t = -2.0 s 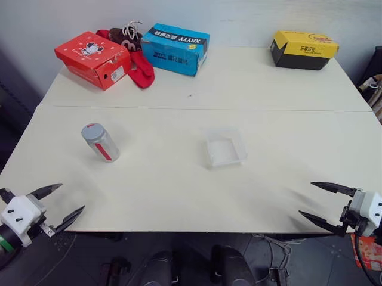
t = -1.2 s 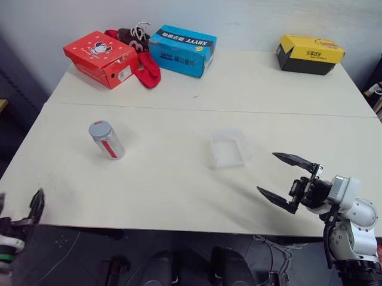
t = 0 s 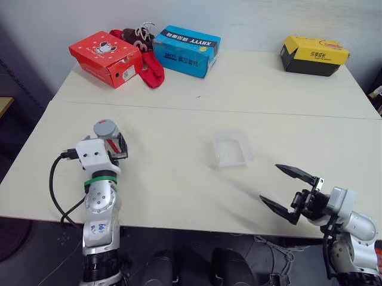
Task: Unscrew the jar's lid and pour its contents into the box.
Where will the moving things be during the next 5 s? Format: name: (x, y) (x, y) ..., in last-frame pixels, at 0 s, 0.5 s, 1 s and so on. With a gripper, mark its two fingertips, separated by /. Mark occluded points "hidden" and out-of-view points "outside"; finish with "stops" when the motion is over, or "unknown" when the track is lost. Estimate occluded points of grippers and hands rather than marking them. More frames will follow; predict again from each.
silver jar with red stripe: (112, 141) (112, 140) (112, 139) (114, 120) (172, 129) (188, 138) (192, 143) (193, 150) (201, 160) (193, 142) (203, 153)
gray lid with red arrow: (105, 128) (104, 127) (105, 127) (105, 107) (169, 110) (187, 120) (193, 126) (195, 132) (202, 146) (194, 125) (205, 135)
left gripper: (89, 135)/(120, 132) (93, 132)/(124, 129) (97, 130)/(127, 128) (106, 115)/(131, 115) (178, 119)/(188, 136) (193, 127)/(202, 147) (197, 132)/(206, 153) (198, 138)/(207, 161) (209, 147)/(214, 176) (198, 131)/(208, 152) (206, 141)/(216, 161)
right gripper: (275, 164)/(259, 195) (266, 148)/(248, 179) (266, 143)/(247, 173) (267, 151)/(250, 179) (227, 108)/(211, 141) (194, 100)/(178, 129) (185, 106)/(173, 133) (181, 119)/(177, 144) (182, 129)/(190, 167) (211, 105)/(205, 141) (193, 110)/(184, 144)

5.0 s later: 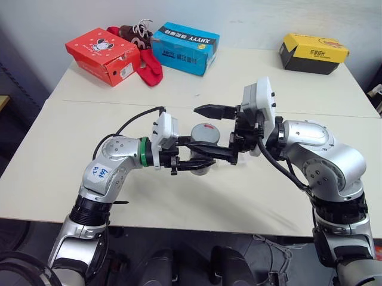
gray lid with red arrow: (205, 135) (204, 135) (202, 135) (201, 138) (202, 139) (203, 139) (202, 139) (202, 139) (202, 139) (211, 136) (260, 119)
right gripper: (193, 110)/(184, 144) (187, 110)/(179, 143) (196, 113)/(190, 145) (214, 110)/(208, 138) (195, 109)/(186, 141) (189, 110)/(180, 144) (193, 114)/(187, 147) (199, 117)/(194, 148) (188, 121)/(184, 153) (195, 119)/(190, 141) (242, 103)/(236, 115)

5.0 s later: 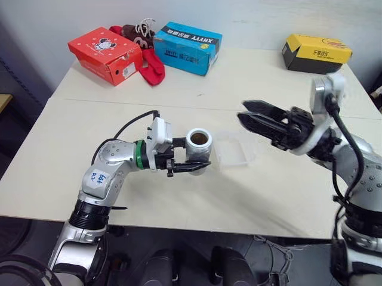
silver jar with red stripe: (198, 151) (199, 135) (205, 114) (219, 107) (234, 106) (232, 105) (181, 110) (124, 121) (90, 141) (91, 148) (88, 149)
gray lid with red arrow: (260, 119) (310, 162) (324, 174) (329, 178) (331, 180) (330, 179) (323, 174) (319, 171) (321, 172) (318, 171) (317, 172)
tiny dark pellet: hidden hidden hidden hidden hidden (230, 162) (224, 161) (221, 160) (224, 161) (220, 161) (219, 161)
left gripper: (201, 142)/(211, 163) (202, 127)/(212, 146) (207, 105)/(216, 124) (222, 103)/(231, 115) (242, 106)/(249, 108) (242, 108)/(249, 104) (182, 110)/(196, 111) (118, 117)/(139, 121) (82, 137)/(105, 137) (83, 150)/(107, 153) (67, 169)/(93, 176)
right gripper: (242, 103)/(236, 115) (308, 148)/(293, 154) (319, 144)/(297, 161) (309, 151)/(287, 172) (311, 160)/(286, 178) (307, 164)/(282, 181) (286, 157)/(266, 183) (265, 154)/(249, 187) (255, 154)/(245, 187) (265, 157)/(254, 188) (295, 178)/(281, 205)

